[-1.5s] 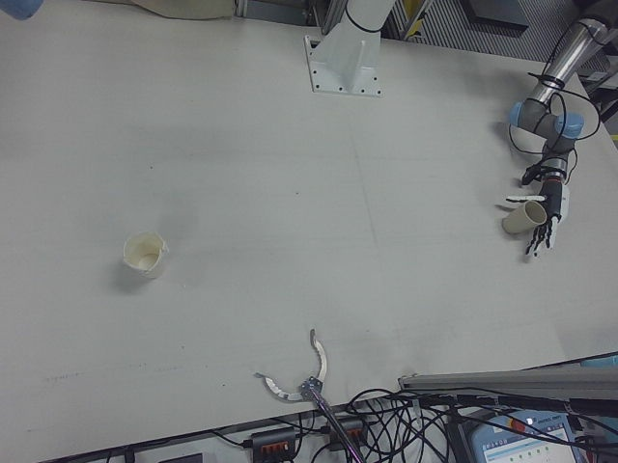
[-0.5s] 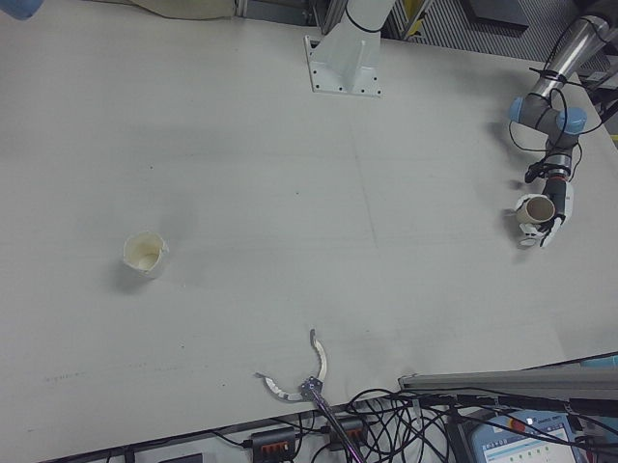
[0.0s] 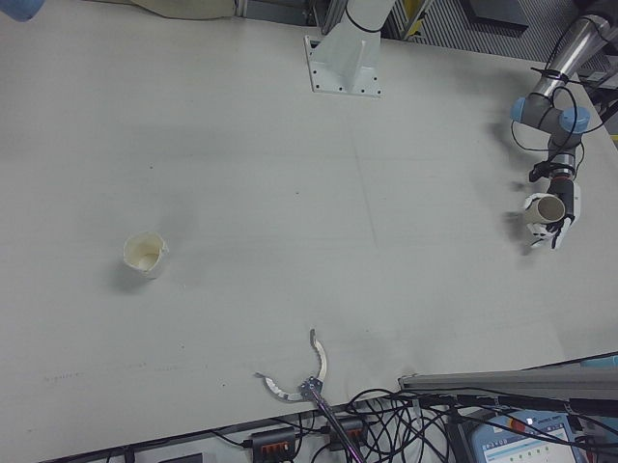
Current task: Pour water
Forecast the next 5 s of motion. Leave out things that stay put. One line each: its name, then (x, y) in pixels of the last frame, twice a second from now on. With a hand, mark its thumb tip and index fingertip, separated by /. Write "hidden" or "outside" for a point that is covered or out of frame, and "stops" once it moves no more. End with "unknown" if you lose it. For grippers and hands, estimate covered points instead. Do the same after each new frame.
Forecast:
tall beige cup: (544, 210) (555, 207) (566, 204) stops
left robot hand: outside outside outside outside (82, 221)/(27, 305) (108, 223)/(64, 305) (134, 224)/(100, 305) (147, 224)/(120, 302) (155, 224)/(130, 302) (159, 225)/(130, 303) (163, 225)/(131, 304)
right robot hand: (524, 206)/(530, 227) (536, 203)/(545, 223) (546, 200)/(558, 220) stops

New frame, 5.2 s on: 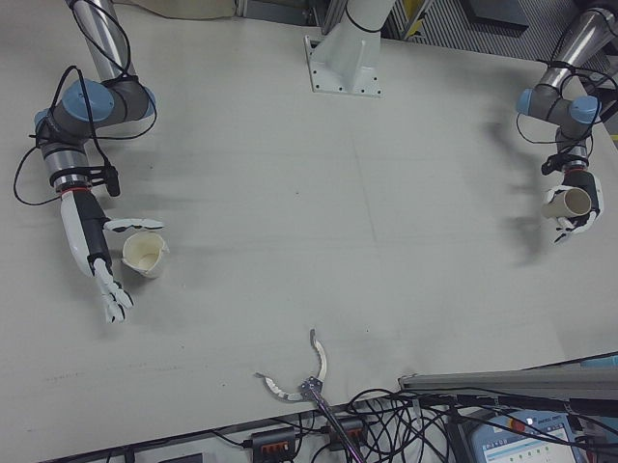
white paper cup: (145, 255) (145, 255) (145, 255) (145, 255) (145, 255) (145, 255) (146, 252) (147, 249) (148, 246) (162, 238) (176, 230)
tall beige cup: (566, 204) (566, 204) (566, 204) (566, 204) (566, 204) (566, 205) (566, 205) (566, 205) (566, 205) (542, 206) (518, 208)
left robot hand: (164, 226)/(131, 305) (166, 225)/(137, 306) (169, 225)/(142, 306) (170, 227)/(146, 305) (172, 232)/(149, 300) (173, 236)/(152, 296) (175, 233)/(154, 283) (178, 231)/(155, 271) (181, 228)/(157, 259) (195, 226)/(175, 253) (210, 224)/(194, 247)
right robot hand: (546, 200)/(558, 220) (546, 200)/(558, 220) (546, 200)/(558, 220) (546, 201)/(558, 220) (546, 201)/(558, 221) (546, 202)/(558, 221) (546, 202)/(558, 221) (546, 202)/(557, 221) (546, 202)/(557, 221) (521, 202)/(532, 223) (495, 202)/(505, 224)

